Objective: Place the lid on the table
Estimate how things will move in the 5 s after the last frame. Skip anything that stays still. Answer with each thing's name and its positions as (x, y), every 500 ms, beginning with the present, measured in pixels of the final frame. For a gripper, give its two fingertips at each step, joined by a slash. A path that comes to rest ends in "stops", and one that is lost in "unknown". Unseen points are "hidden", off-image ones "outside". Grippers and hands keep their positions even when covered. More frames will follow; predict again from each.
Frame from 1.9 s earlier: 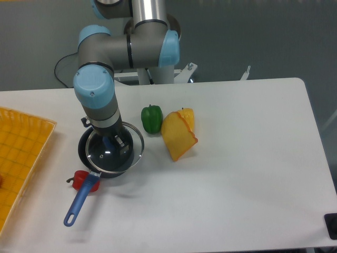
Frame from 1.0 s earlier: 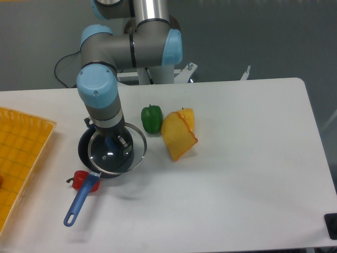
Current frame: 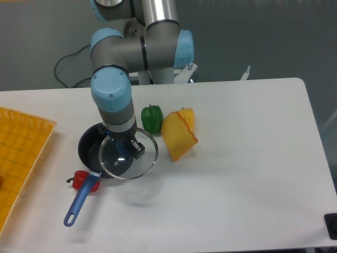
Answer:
glass lid with blue knob: (128, 153) (138, 159) (147, 161) (154, 162) (158, 168) (161, 175) (164, 182) (162, 185) (160, 187) stops
gripper: (132, 153)/(121, 141) (143, 158)/(130, 147) (153, 159)/(138, 149) (162, 160)/(146, 152) (167, 162)/(149, 157) (174, 168)/(156, 166) (174, 176)/(156, 175) (171, 178)/(154, 177) (168, 180)/(151, 178) stops

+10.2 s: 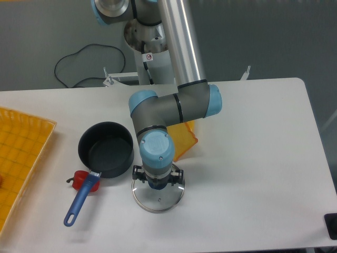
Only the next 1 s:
gripper: (171, 183)/(147, 181) (177, 184)/(148, 180) (176, 169)/(152, 154)

